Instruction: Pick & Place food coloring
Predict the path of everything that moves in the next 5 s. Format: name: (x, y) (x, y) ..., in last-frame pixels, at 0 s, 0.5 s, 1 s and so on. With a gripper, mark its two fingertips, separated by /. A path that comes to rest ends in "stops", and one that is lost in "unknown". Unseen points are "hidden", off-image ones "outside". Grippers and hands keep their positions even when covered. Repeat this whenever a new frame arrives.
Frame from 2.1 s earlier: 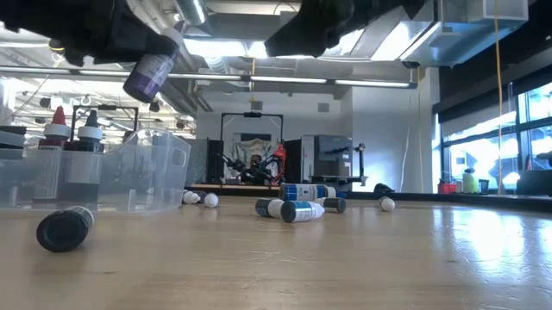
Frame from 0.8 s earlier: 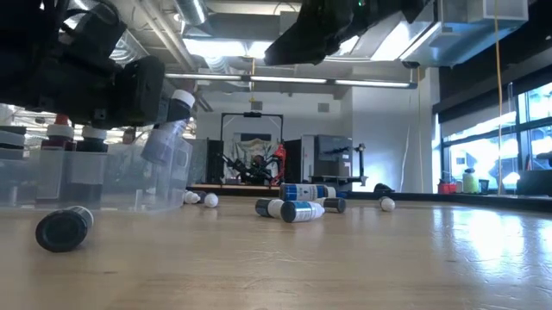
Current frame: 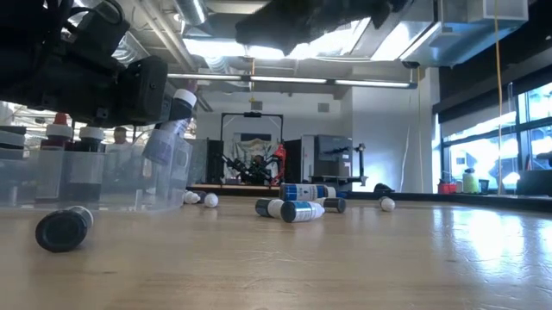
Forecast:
robot's left gripper: (177, 114)/(189, 113) (176, 114)/(189, 113) (176, 114)/(190, 113) (176, 114)/(190, 113) (176, 114)/(190, 113) (176, 114)/(190, 113) (176, 114)/(190, 113) (176, 113)/(190, 113) (176, 113)/(190, 113) (177, 114)/(191, 115) (183, 103)/(201, 108)
robot's right gripper: (236, 29)/(235, 39) (237, 51)/(236, 59) (211, 74)/(211, 82) (199, 74)/(200, 82) (196, 72)/(198, 81) (188, 75)/(191, 85) (186, 71)/(188, 81) (178, 87)/(181, 96) (178, 84)/(179, 88) stops

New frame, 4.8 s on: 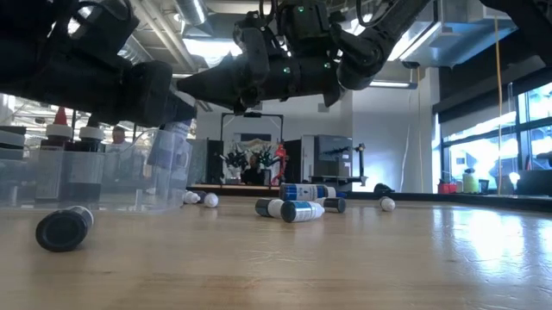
large purple food coloring bottle: (171, 128) (172, 131) (173, 133) (173, 136) (172, 146) (170, 156) (169, 162) (166, 164) stops
robot's left gripper: (180, 110)/(197, 112) (176, 81)/(193, 82) (166, 29)/(176, 15) (160, 17)/(168, 3) (160, 18)/(167, 4) (160, 19)/(167, 6) (160, 20)/(167, 7) (159, 21)/(167, 9) (155, 16)/(160, 5) (180, 23)/outside (148, 88)/(93, 66)
robot's right gripper: (178, 87)/(179, 89) (179, 88)/(180, 90) (177, 90)/(178, 92) (171, 93)/(172, 95) (162, 123)/(163, 124) (167, 128)/(168, 128) (167, 125)/(168, 126) (166, 125)/(169, 127) (167, 101)/(170, 104) (224, 41)/(223, 50) (276, 33)/(275, 41)

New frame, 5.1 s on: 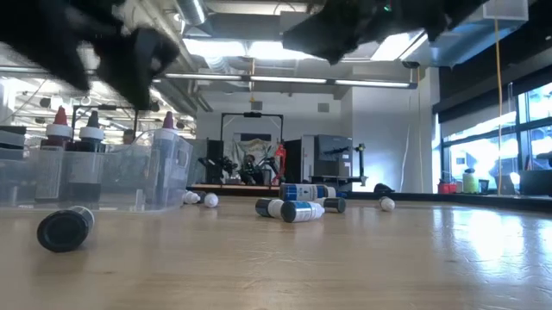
small dark food coloring bottle: (66, 228) (66, 228) (74, 218) (90, 151) (81, 107) (53, 156) (49, 173) (53, 197) stops
robot's left gripper: (144, 112)/(87, 95) (121, 197)/(28, 198) (107, 237)/(42, 245) (100, 160)/(75, 156) (97, 125)/(89, 124) (68, 165)/(60, 166) (73, 164)/(63, 166) (106, 108)/(95, 102) (161, 46)/(159, 41) (172, 71)/(172, 68) (187, 77)/(186, 74)
robot's right gripper: (282, 39)/(282, 47) (285, 44)/(285, 53) (286, 47)/(286, 56) (285, 48)/(286, 56) (286, 57)/(288, 64) (289, 67)/(290, 72) (290, 71)/(292, 76) (291, 72)/(292, 76) (291, 72)/(292, 76) (293, 76)/(293, 80) (310, 94)/(306, 100)

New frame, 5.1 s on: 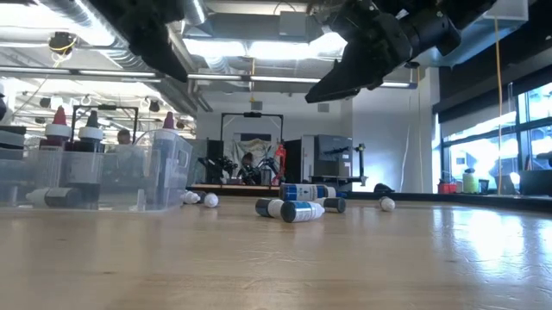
small red food coloring bottle: (178, 196) (178, 196) (178, 196) (178, 196) (177, 194) (168, 160) (155, 105) (124, 90) (69, 138) (54, 162) (54, 171)
robot's left gripper: (187, 81)/(186, 77) (191, 123)/(190, 120) (180, 171)/(177, 170) (174, 195)/(171, 197) (173, 197)/(171, 198) (178, 165)/(177, 165) (179, 96)/(176, 92) (111, 106)/(105, 100) (63, 146)/(57, 143) (54, 173)/(47, 173) (53, 173)/(43, 174)
robot's right gripper: (310, 94)/(306, 100) (308, 102)/(305, 107) (305, 113)/(301, 116) (303, 110)/(299, 113) (304, 110)/(299, 113) (304, 111)/(300, 114) (300, 105)/(296, 108) (295, 97)/(293, 102) (274, 108)/(273, 113) (250, 107)/(251, 112) (249, 105)/(251, 110)

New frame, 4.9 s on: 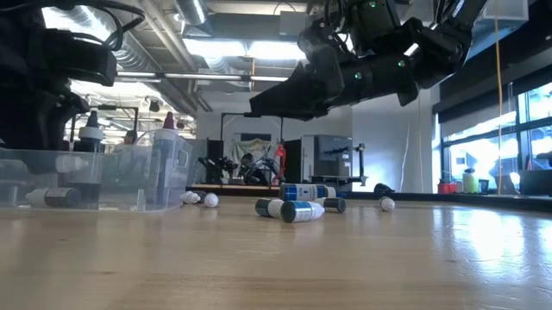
small red food coloring bottle: (54, 164) (52, 196) stops
small dark food coloring bottle: (207, 199) (207, 199) (207, 199) (208, 199) (210, 199) (212, 199) (215, 196) (218, 192) (211, 168) (190, 115) (177, 79)
robot's left gripper: (52, 173)/(43, 174) (64, 163)/(51, 163) (146, 77)/(138, 70) (180, 40)/(176, 34) (179, 40)/(175, 35) (179, 40)/(175, 35) (177, 43)/(172, 38) (177, 43)/(172, 38) (177, 43)/(172, 38) (177, 43)/(172, 38) (163, 41)/(151, 33)
robot's right gripper: (249, 105)/(251, 109) (250, 106)/(251, 110) (242, 99)/(241, 102) (212, 136)/(217, 139) (215, 149)/(228, 154) (192, 185)/(210, 185) (202, 203)/(218, 199) (210, 205)/(215, 204) (227, 168)/(231, 166) (202, 116)/(206, 115) (179, 88)/(182, 87)

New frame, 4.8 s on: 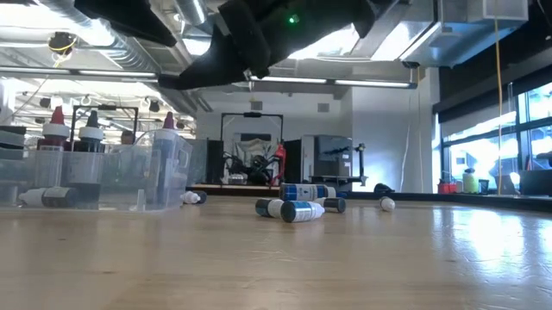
small dark food coloring bottle: (178, 83) (176, 75) (174, 67) (172, 60) (171, 55) (170, 52) (165, 53) (138, 78) (103, 132) (97, 161) (97, 162)
robot's left gripper: (175, 43)/(170, 38) (163, 41)/(151, 33) (170, 44)/(160, 39) (173, 49)/(160, 44) (165, 60)/(150, 57) (172, 50)/(163, 46) (169, 50)/(165, 48) (132, 80)/(126, 77) (108, 138)/(100, 138) (104, 160)/(95, 163) (106, 160)/(92, 163)
robot's right gripper: (178, 86)/(181, 86) (174, 81)/(178, 82) (173, 73)/(178, 74) (169, 64)/(174, 65) (168, 55)/(174, 56) (167, 54)/(173, 55) (165, 51)/(171, 52) (191, 90)/(199, 84) (195, 97)/(204, 92) (216, 131)/(221, 125) (241, 118)/(246, 114)

